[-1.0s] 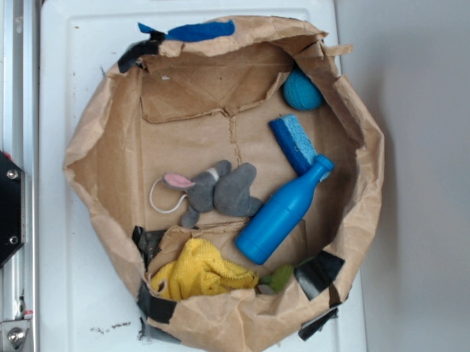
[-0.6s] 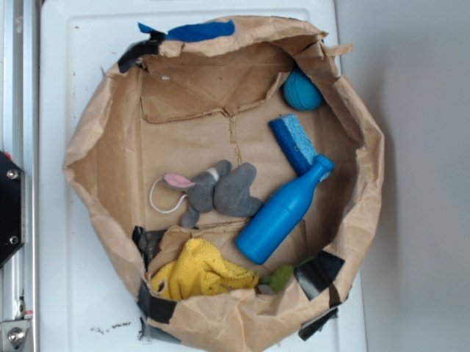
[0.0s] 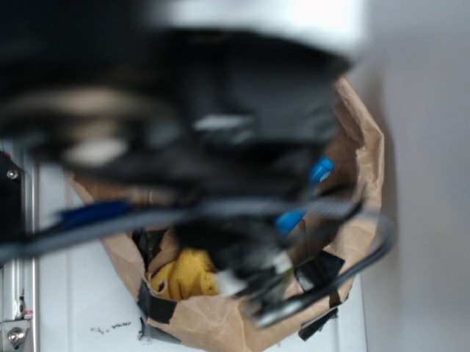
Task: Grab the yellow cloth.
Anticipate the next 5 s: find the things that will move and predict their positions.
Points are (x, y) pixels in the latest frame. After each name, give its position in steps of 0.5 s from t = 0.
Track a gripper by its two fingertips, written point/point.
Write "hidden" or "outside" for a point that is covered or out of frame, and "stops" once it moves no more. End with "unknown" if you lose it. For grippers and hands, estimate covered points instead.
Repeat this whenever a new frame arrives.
black robot gripper: (140, 180)/(224, 268) (255, 121)/(342, 201) (245, 118)/(329, 199) (215, 131)/(292, 204) (172, 154)/(240, 213) (157, 174)/(222, 228) (162, 192)/(226, 246) (163, 220)/(221, 266) (170, 246)/(223, 287) (180, 255)/(221, 289) (189, 265)/(213, 286)

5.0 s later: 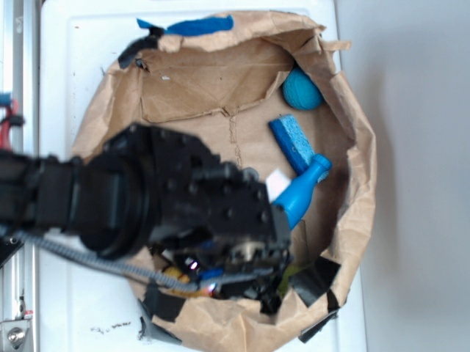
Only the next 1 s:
yellow cloth: (197, 277) (196, 254) (213, 188)
black robot gripper: (189, 265)/(213, 286) (196, 228)/(211, 240) (207, 166)/(222, 177)

